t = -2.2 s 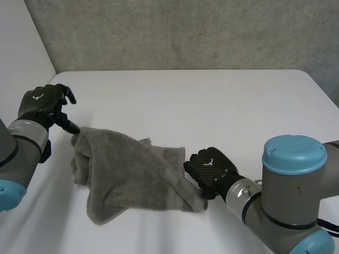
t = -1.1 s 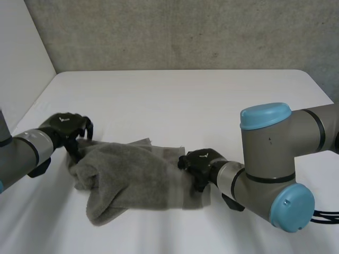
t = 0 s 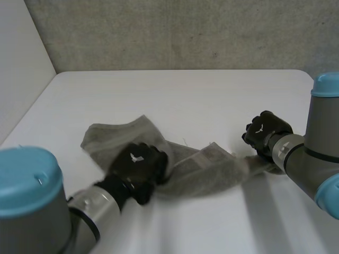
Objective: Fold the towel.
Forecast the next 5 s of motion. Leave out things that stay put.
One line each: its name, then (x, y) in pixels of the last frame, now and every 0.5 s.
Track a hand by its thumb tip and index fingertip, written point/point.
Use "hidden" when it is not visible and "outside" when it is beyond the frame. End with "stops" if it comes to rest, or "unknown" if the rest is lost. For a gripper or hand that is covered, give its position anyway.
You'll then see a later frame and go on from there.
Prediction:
gray towel: (172, 160) (186, 177) (186, 177) (186, 177) (187, 177) (189, 171) (181, 123) (161, 107) (163, 147) (163, 147) (167, 129)
left black robot hand: (152, 193)/(165, 175) (142, 184)/(163, 127) (130, 159)/(153, 117) (132, 162)/(154, 127) (141, 167)/(161, 138) (143, 149)/(155, 135) (123, 102)/(129, 87) (108, 138)/(119, 107) (113, 195)/(137, 146) (112, 174)/(138, 139) (95, 128)/(103, 113)
right black robot hand: (263, 158)/(246, 140) (252, 144)/(227, 102) (219, 167)/(197, 133) (221, 167)/(206, 147) (227, 162)/(215, 152) (233, 159)/(219, 144) (235, 108)/(222, 92) (247, 124)/(229, 105) (257, 175)/(234, 153) (257, 176)/(234, 154) (270, 133)/(250, 109)

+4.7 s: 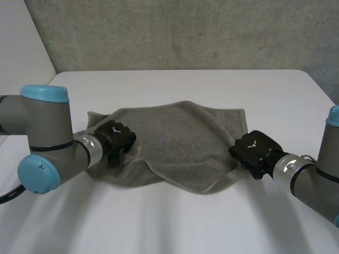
gray towel: (163, 147) (169, 117) (166, 138) (167, 137) (159, 43) (162, 126) (161, 147) (161, 148) stops
left black robot hand: (114, 166)/(127, 150) (82, 103)/(86, 88) (50, 124)/(52, 104) (60, 112)/(61, 99) (39, 12)/(42, 2) (58, 138)/(60, 123) (93, 169)/(102, 117) (101, 174)/(124, 137) (100, 178)/(122, 157) (95, 178)/(114, 166) (80, 173)/(95, 164)
right black robot hand: (256, 177)/(234, 155) (279, 103)/(262, 79) (283, 135)/(261, 115) (270, 121)/(251, 105) (280, 39)/(265, 13) (269, 153)/(246, 131) (265, 179)/(240, 157) (264, 183)/(239, 161) (265, 185)/(240, 162) (265, 186)/(240, 164) (275, 184)/(249, 161)

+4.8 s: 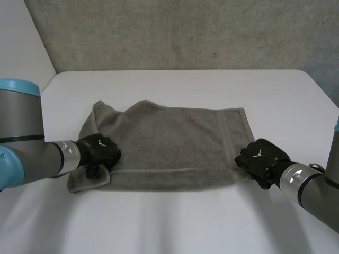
gray towel: (160, 149) (165, 151) (170, 154) (172, 148) (174, 141) (176, 139) (178, 141) (180, 144) (185, 147) (190, 150) (194, 152)
left black robot hand: (91, 176)/(108, 169) (63, 169)/(77, 157) (36, 161)/(46, 144) (46, 146)/(52, 129) (65, 129)/(68, 114) (81, 130)/(82, 105) (93, 142)/(96, 101) (103, 151)/(107, 96) (101, 145)/(105, 88) (100, 139)/(103, 80) (110, 137)/(114, 78)
right black robot hand: (264, 187)/(239, 164) (292, 179)/(264, 158) (319, 171)/(289, 151) (306, 153)/(282, 135) (283, 133)/(267, 116) (277, 132)/(263, 114) (281, 144)/(265, 124) (276, 153)/(259, 133) (233, 153)/(217, 135) (190, 153)/(174, 138) (188, 160)/(173, 144)

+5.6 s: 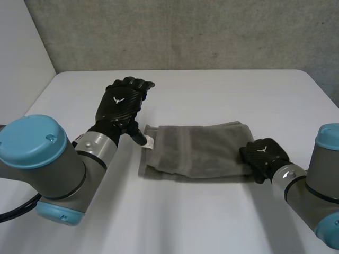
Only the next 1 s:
gray towel: (197, 152) (183, 148) (182, 155)
left black robot hand: (144, 142)/(153, 85) (135, 135)/(142, 76) (134, 132)/(140, 73)
right black robot hand: (259, 180)/(244, 158) (166, 160)/(153, 140) (191, 152)/(167, 105)

